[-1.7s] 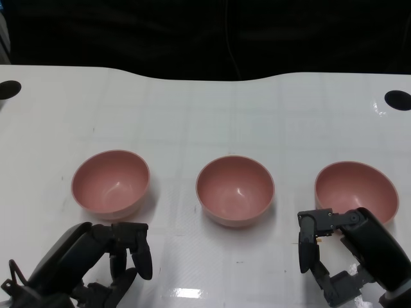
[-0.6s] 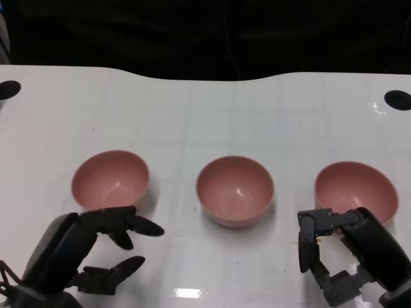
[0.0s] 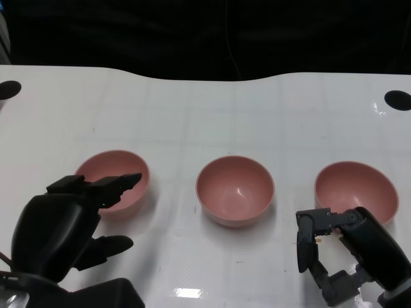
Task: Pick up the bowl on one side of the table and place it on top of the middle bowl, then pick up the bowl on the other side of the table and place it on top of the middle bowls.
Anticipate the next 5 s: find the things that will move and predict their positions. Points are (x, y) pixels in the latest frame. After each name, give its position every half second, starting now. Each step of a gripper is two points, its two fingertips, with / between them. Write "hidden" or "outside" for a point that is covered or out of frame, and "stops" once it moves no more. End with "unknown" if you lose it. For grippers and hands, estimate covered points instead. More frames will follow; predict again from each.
pink bowl: (111, 185) (111, 185) (110, 184) (112, 179) (116, 170) (119, 161) (141, 154) (174, 147) (204, 143) (221, 151) (233, 161)
left gripper: (132, 243)/(141, 175) (127, 236)/(133, 182) (122, 230)/(126, 189) (124, 221)/(127, 187) (130, 209)/(133, 178) (137, 198)/(139, 170) (156, 191)/(160, 163) (183, 188)/(190, 158) (208, 187)/(217, 156) (221, 194)/(231, 165) (232, 202)/(242, 173)

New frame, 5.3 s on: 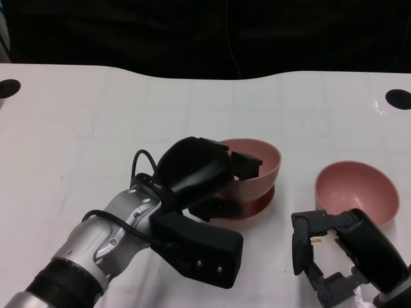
pink bowl: (241, 171) (236, 181) (240, 178) (239, 184) stops
left gripper: (240, 209)/(250, 180) (236, 217)/(246, 187) (228, 214)/(254, 178) (224, 230)/(251, 177) (220, 244)/(249, 178) (218, 250)/(246, 185) (217, 236)/(244, 164) (193, 239)/(219, 173) (164, 254)/(187, 215) (130, 253)/(155, 264) (119, 256)/(140, 276)
right gripper: (307, 262)/(297, 274) (307, 262)/(297, 275) (306, 262)/(296, 275) (306, 262)/(296, 275) (306, 263)/(296, 275) (307, 264)/(297, 276) (306, 263)/(296, 276) (305, 263)/(294, 276) (305, 263)/(294, 276) (309, 258)/(299, 269) (312, 234)/(290, 215)

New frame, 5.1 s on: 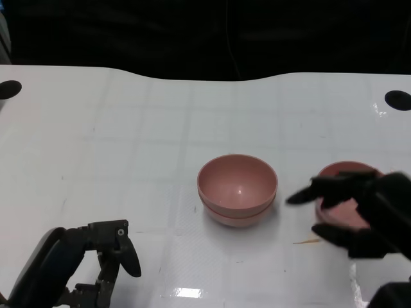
pink bowl: (356, 196) (356, 196) (355, 196) (358, 190) (362, 182) (342, 167) (306, 146) (270, 129) (248, 136) (234, 159) (232, 176)
left gripper: (118, 257)/(138, 276) (119, 257)/(141, 276) (121, 257)/(144, 276) (123, 257)/(146, 276) (126, 256)/(148, 275) (128, 257)/(148, 276) (128, 258)/(149, 277) (129, 259)/(149, 278) (129, 260)/(149, 279) (130, 261)/(151, 280) (131, 262)/(152, 281)
right gripper: (313, 228)/(287, 201) (327, 237)/(304, 195) (342, 247)/(321, 189) (347, 237)/(328, 185) (350, 224)/(332, 181) (333, 208)/(319, 173) (304, 190)/(295, 164) (274, 175)/(269, 155) (256, 182)/(250, 161) (251, 198)/(237, 175) (252, 204)/(225, 169)

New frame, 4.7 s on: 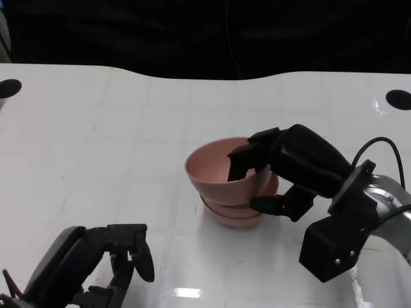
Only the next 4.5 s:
pink bowl: (229, 171) (234, 180) stops
right gripper: (251, 204)/(232, 181) (252, 204)/(221, 161) (261, 211)/(224, 160) (268, 238)/(230, 187) (270, 251)/(230, 202) (270, 250)/(231, 200) (282, 257)/(247, 200) (295, 253)/(270, 223) (312, 247)/(291, 249) (325, 254)/(309, 265)

